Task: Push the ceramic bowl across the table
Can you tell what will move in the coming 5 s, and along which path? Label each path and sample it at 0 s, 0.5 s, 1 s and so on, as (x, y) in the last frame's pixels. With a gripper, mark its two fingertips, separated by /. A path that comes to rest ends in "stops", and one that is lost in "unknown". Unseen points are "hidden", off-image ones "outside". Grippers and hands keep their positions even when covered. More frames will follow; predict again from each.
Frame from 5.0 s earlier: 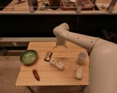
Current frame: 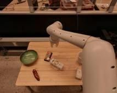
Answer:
robot's right gripper: (57, 46)/(50, 47) (56, 44)/(50, 45) (55, 44)/(49, 45) (54, 45)/(47, 46) (53, 44)/(46, 46) (50, 44)/(44, 45) (47, 44)/(40, 45) (45, 44)/(38, 46) (44, 45)/(38, 47) (44, 45)/(38, 47) (42, 46)/(35, 48)

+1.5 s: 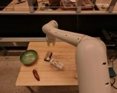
robot's right gripper: (54, 45)/(47, 46) (53, 44)/(46, 46) (50, 44)/(44, 45) (47, 44)/(40, 45) (45, 44)/(38, 46) (44, 45)/(38, 47) (44, 45)/(38, 47) (42, 46)/(35, 48) (42, 46)/(36, 48) (40, 48)/(34, 49) (40, 48)/(34, 50)

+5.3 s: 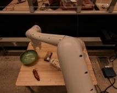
robot's right gripper: (40, 48)/(34, 50) (41, 50)/(35, 51) (41, 50)/(33, 51) (35, 51)/(33, 51) (33, 54)/(32, 54) (34, 56)/(32, 57) (35, 54)/(31, 56) (38, 54)/(36, 55) (33, 55)/(32, 55) (32, 56)/(31, 56) (33, 56)/(32, 57)

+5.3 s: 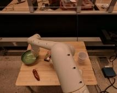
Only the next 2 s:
green ceramic bowl: (30, 57) (33, 57) (36, 57) (38, 57) (41, 56)
dark snack bar: (48, 56) (48, 56) (48, 56) (49, 56) (51, 56)
white labeled plastic bottle: (56, 64) (56, 64) (56, 64) (57, 64) (59, 64)
robot's right gripper: (36, 56)/(35, 56) (39, 55)/(38, 56) (41, 56)/(41, 56) (44, 56)/(43, 56) (47, 55)/(47, 56)

